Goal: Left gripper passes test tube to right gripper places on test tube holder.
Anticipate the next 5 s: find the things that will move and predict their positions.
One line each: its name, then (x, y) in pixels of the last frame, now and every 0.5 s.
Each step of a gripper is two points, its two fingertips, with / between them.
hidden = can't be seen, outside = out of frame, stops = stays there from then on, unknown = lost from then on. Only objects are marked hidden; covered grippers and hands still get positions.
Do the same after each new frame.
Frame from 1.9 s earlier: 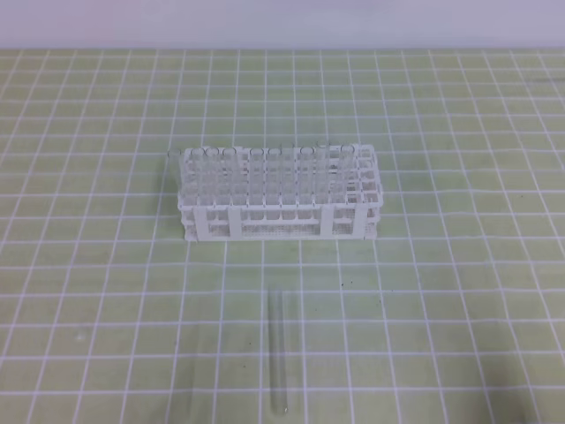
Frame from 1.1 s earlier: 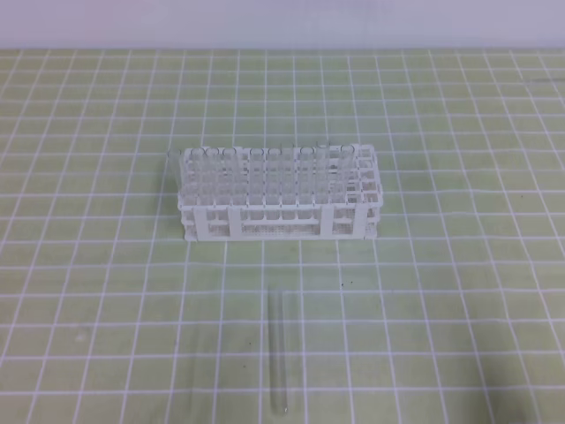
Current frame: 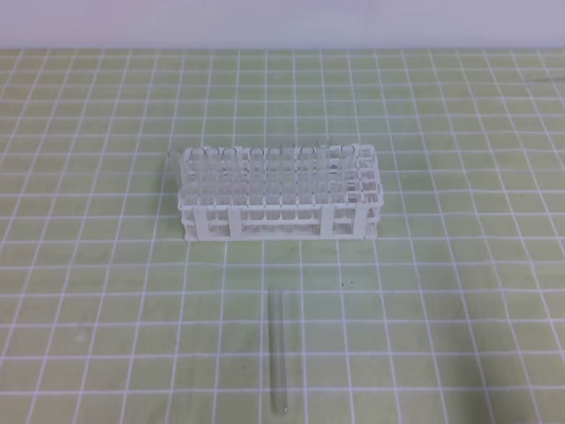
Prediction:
left gripper: outside outside outside (158, 348)/(192, 341) (204, 343)/(250, 347) (235, 344)/(287, 354) (245, 354)/(294, 365) (255, 363)/(300, 375) (258, 366)/(301, 378) (257, 366)/(300, 379) (258, 366)/(294, 379)

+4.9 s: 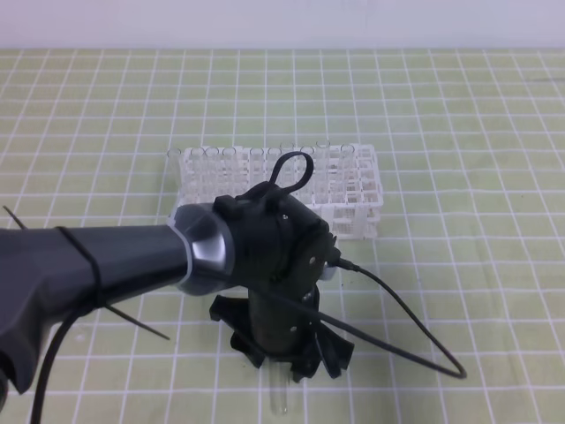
clear glass test tube: (277, 350) (279, 352) (279, 333) (244, 268) (188, 281) (222, 262) (205, 233) (192, 209) (194, 195) (195, 192) (198, 191)
left gripper: (257, 365)/(298, 379) (262, 371)/(282, 380) (256, 353)/(273, 363) (226, 269)/(246, 291) (177, 294)/(199, 311) (219, 271)/(240, 290) (204, 245)/(225, 260) (193, 221)/(214, 234) (198, 208)/(221, 223) (198, 206)/(221, 221) (200, 204)/(222, 220)
right gripper: outside outside outside outside (539, 232)/(545, 217) (408, 172)/(413, 157) (363, 193)/(371, 179) (316, 210)/(340, 186) (242, 186)/(305, 131) (174, 164)/(239, 115) (170, 140)/(237, 98)

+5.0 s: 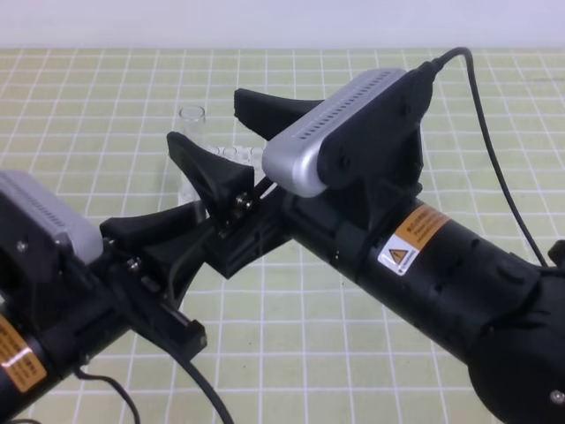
clear glass test tube: (198, 191) (210, 193) (216, 197) (219, 200) (234, 195) (276, 180) (323, 169) (378, 165) (434, 161) (476, 160) (463, 174)
left gripper: (200, 204)/(222, 220) (207, 210)/(229, 227) (209, 215)/(231, 231) (211, 217)/(232, 234) (204, 222)/(230, 244) (194, 228)/(228, 257) outside outside outside (61, 377)/(75, 391) (61, 377)/(75, 391)
right gripper: (170, 140)/(237, 98) (163, 151)/(229, 111) (167, 154)/(205, 130) (169, 157)/(190, 142) (188, 149)/(209, 135) (233, 133)/(254, 120) (279, 125)/(300, 112) (339, 117)/(363, 104) (400, 108)/(426, 97) (446, 104)/(473, 94) (431, 118)/(457, 108)

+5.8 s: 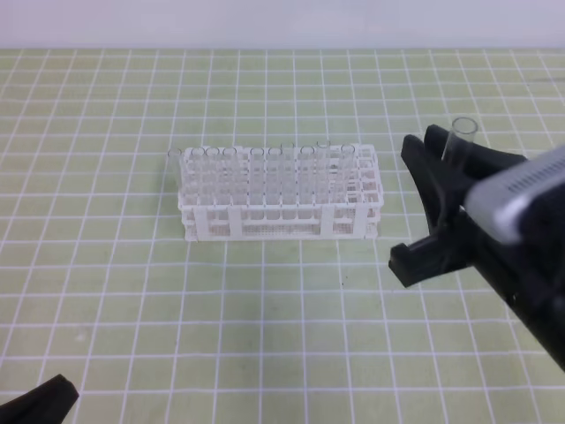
clear glass test tube: (443, 196) (475, 167) (451, 142) (403, 119) (376, 120) (369, 136) (363, 151) (359, 158) stops
right gripper: (409, 141)/(433, 130) (443, 116)/(469, 105) (422, 89)/(445, 79) (378, 66)/(398, 57) (357, 69)/(374, 62) (350, 86)/(368, 79) (344, 103)/(361, 97) (341, 112)/(357, 106) (340, 115)/(356, 108) (342, 114)/(358, 107) (344, 113)/(360, 107)

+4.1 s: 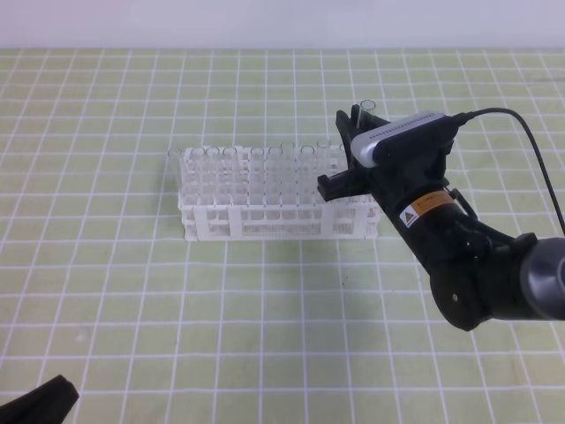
clear glass test tube: (358, 161) (360, 159) (361, 159) (362, 158) (362, 158) (361, 156) (359, 153) (359, 151) stops

